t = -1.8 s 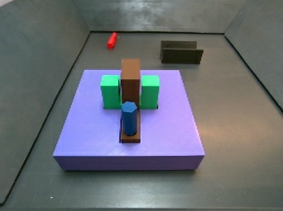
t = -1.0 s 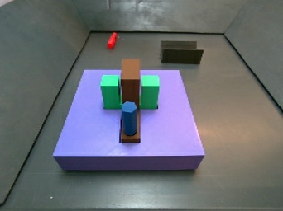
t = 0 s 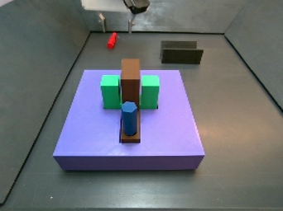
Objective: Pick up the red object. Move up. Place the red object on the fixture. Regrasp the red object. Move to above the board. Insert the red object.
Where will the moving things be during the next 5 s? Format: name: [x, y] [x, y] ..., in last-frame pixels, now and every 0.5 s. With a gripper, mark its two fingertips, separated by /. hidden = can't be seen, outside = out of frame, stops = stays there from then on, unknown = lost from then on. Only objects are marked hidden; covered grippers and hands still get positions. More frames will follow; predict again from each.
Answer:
red stepped peg: [112, 41] [112, 41] [112, 41] [112, 41] [112, 41] [112, 41] [111, 41] [111, 40] [109, 37] [108, 29] [114, 28]
gripper: [129, 32]/[106, 30] [129, 39]/[106, 39] [124, 43]/[102, 42] [124, 44]/[101, 43] [123, 45]/[101, 44] [118, 46]/[104, 45] [116, 45]/[106, 45] [115, 45]/[105, 45] [114, 45]/[104, 45] [113, 31]/[102, 31] [117, 32]/[107, 32]

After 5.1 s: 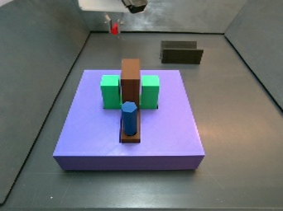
red stepped peg: [115, 29] [128, 21] [140, 10] [149, 15] [158, 21] [167, 27] [173, 37] [176, 41] [180, 45] [182, 46] [182, 46]
gripper: [120, 32]/[110, 31] [133, 23]/[122, 23] [144, 13]/[133, 13] [154, 14]/[142, 14] [164, 24]/[152, 25] [173, 26]/[159, 26] [179, 38]/[166, 38] [182, 39]/[169, 39] [189, 43]/[176, 44] [190, 45]/[177, 45] [193, 42]/[180, 42]

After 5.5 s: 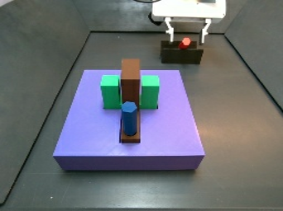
gripper: [201, 43]/[172, 43] [204, 35]/[174, 34] [205, 18]/[173, 15] [207, 9]/[176, 6] [206, 3]/[177, 2] outside/[176, 2] [201, 0]/[174, 6] [202, 4]/[173, 9] [201, 21]/[173, 21] [205, 27]/[177, 26] [202, 38]/[174, 39]

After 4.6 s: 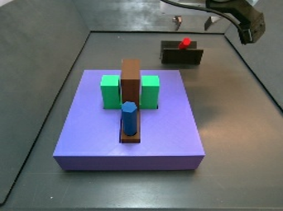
red stepped peg: [183, 46] [183, 46] [183, 46] [183, 46] [182, 46] [182, 46] [182, 45] [182, 40] hidden hidden hidden
gripper: [205, 29]/[176, 28] [202, 39]/[174, 41] [198, 43]/[170, 46] [197, 45]/[169, 47] [189, 47]/[177, 48] [190, 46]/[178, 47] [190, 47]/[178, 47] [192, 32]/[179, 34] outside outside outside

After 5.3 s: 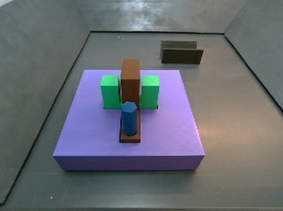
red stepped peg: hidden hidden hidden hidden [141, 20] [130, 46] [134, 56] [132, 55] [133, 61] [134, 67] [134, 72]
gripper: outside outside outside outside [154, 11]/[132, 11] [140, 38]/[120, 39] [143, 48]/[124, 49] [141, 47]/[122, 48] [142, 50]/[123, 50] [143, 60]/[125, 59] [143, 70]/[125, 70]

